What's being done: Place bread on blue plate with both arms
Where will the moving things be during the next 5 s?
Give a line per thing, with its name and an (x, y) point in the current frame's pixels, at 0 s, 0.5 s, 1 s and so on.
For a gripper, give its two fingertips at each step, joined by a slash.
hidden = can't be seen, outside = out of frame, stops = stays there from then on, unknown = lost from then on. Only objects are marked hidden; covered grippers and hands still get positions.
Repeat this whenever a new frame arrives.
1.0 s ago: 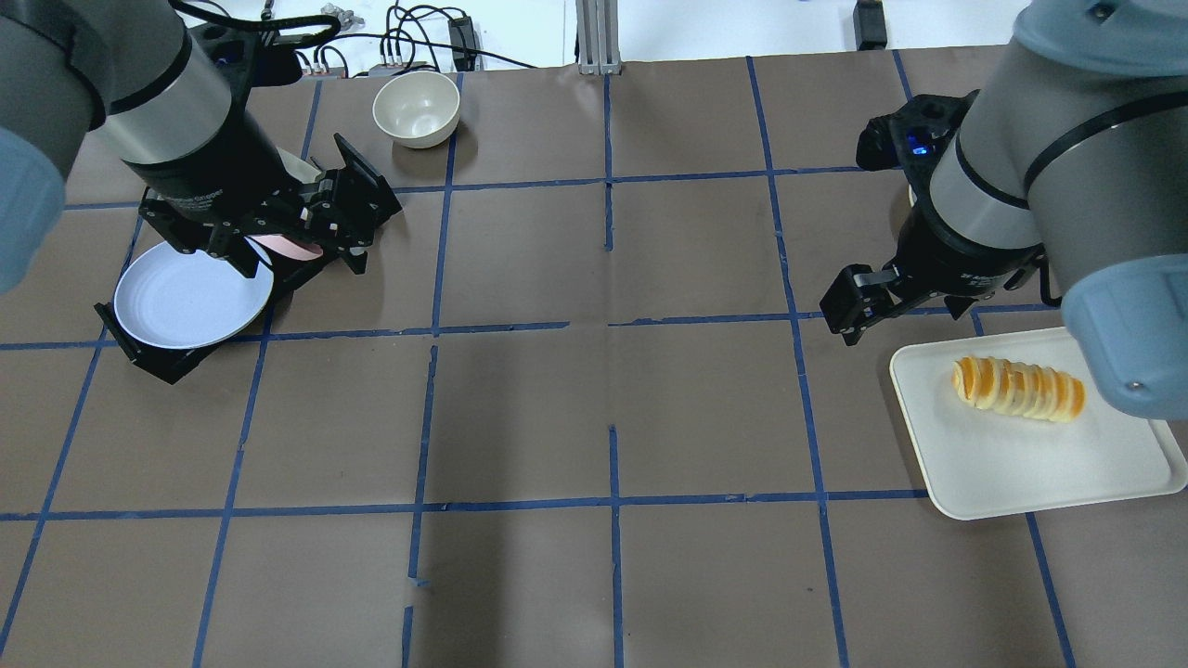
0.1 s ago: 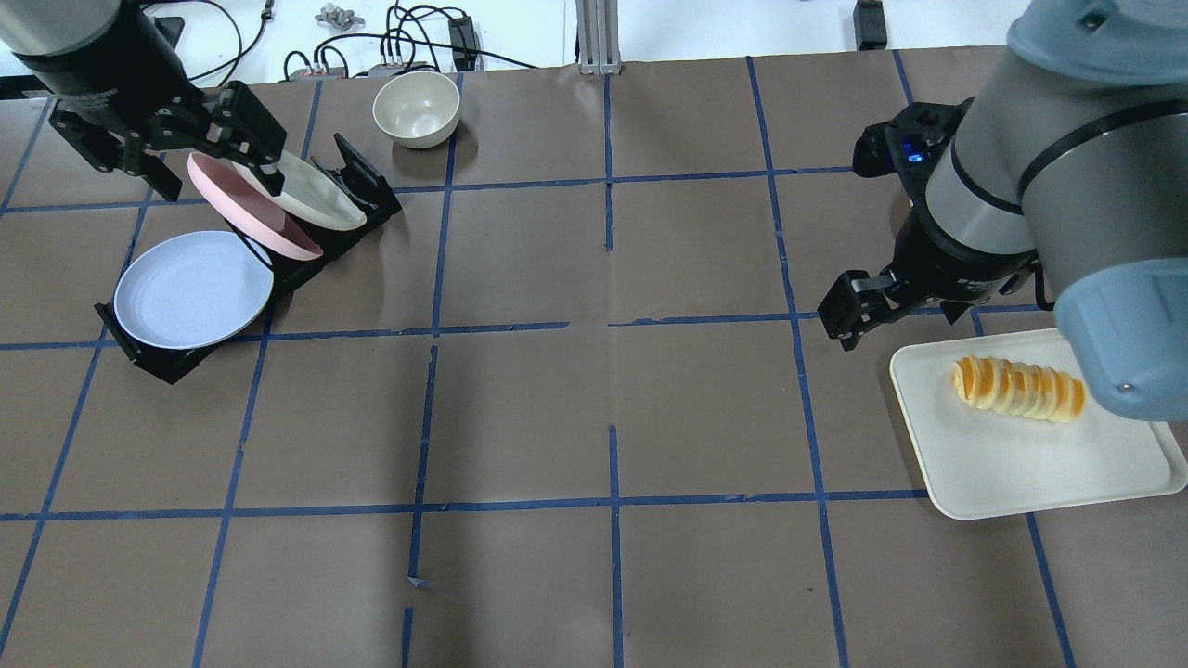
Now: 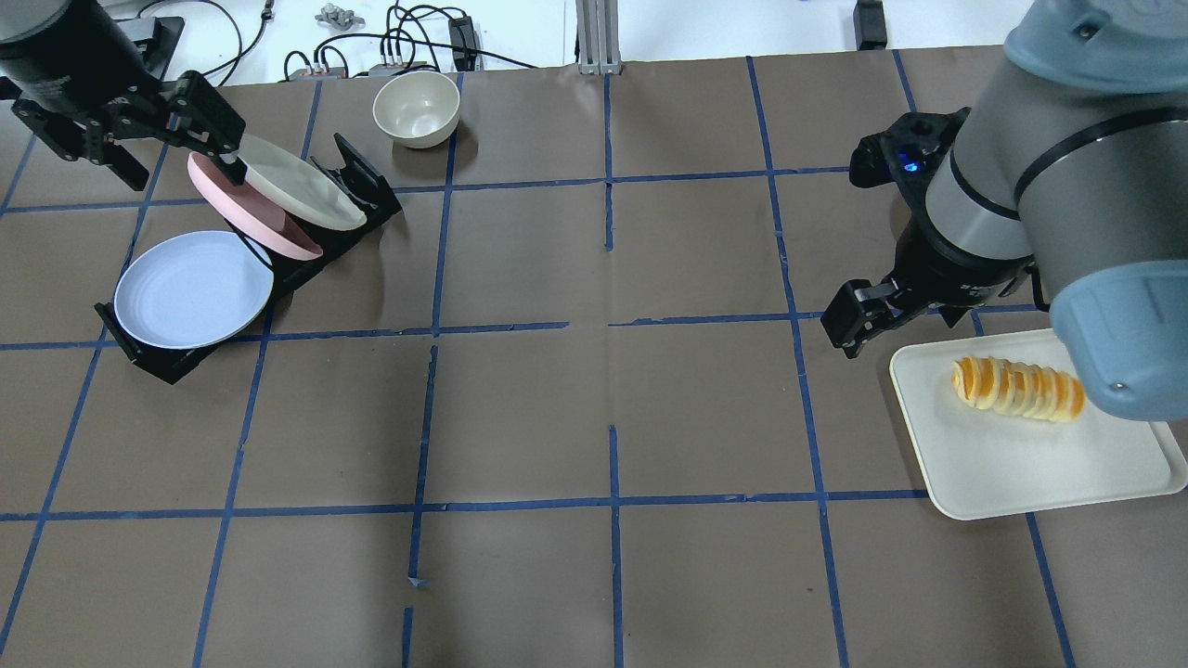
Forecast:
blue plate: (193, 289) (193, 289) (193, 289) (193, 289) (193, 289) (193, 289) (186, 283) (164, 279) (128, 292) (200, 303) (355, 308)
striped bread roll: (1019, 388) (1019, 388) (1019, 388) (1019, 388) (1019, 388) (1020, 389) (1035, 398) (1057, 382) (1043, 331) (996, 326) (954, 348)
robot's left gripper: (149, 185)/(239, 180) (69, 208)/(140, 200) (49, 238)/(105, 232) (78, 266)/(123, 258) (126, 291)/(163, 280) (145, 294)/(157, 290) (134, 279)/(139, 277) (107, 270)/(111, 269) (65, 278)/(70, 277) (122, 289)/(128, 287) (290, 288)/(297, 287)
robot's right gripper: (850, 346)/(942, 319) (939, 376)/(1010, 336) (976, 417)/(1029, 367) (979, 423)/(1023, 369) (976, 428)/(1017, 379) (977, 422)/(1015, 378) (1014, 406)/(1027, 393) (1043, 379)/(1047, 376) (1027, 319)/(1032, 317) (970, 312)/(976, 310) (924, 332)/(930, 330)

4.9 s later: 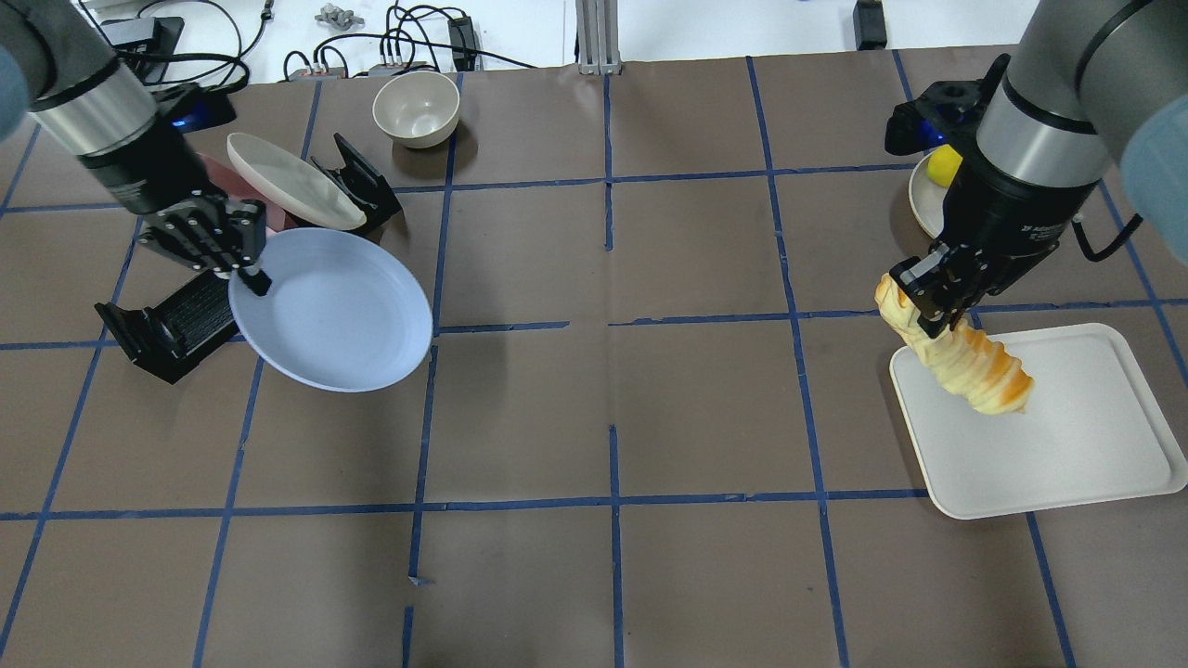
blue plate: (330, 310) (490, 300) (574, 309) (610, 318) (623, 324) stops
striped bread roll: (956, 347) (935, 353) (886, 346) (788, 335) (738, 329) (682, 317) (661, 317) (640, 317) stops
robot's left gripper: (261, 291)/(268, 290) (428, 289)/(434, 288) (525, 301)/(531, 300) (547, 310)/(554, 308) (545, 305)/(569, 298) (463, 271)/(527, 254) (347, 257)/(425, 246) (290, 219)/(380, 211) (249, 212)/(346, 212) (232, 217)/(332, 216) (237, 214)/(335, 213)
robot's right gripper: (928, 331)/(934, 329) (913, 337)/(919, 335) (887, 330)/(893, 329) (766, 313)/(771, 312) (717, 309)/(722, 307) (663, 299)/(668, 298) (618, 296)/(630, 293) (595, 297)/(632, 286) (684, 269)/(746, 250) (852, 283)/(945, 266) (870, 304)/(968, 289)

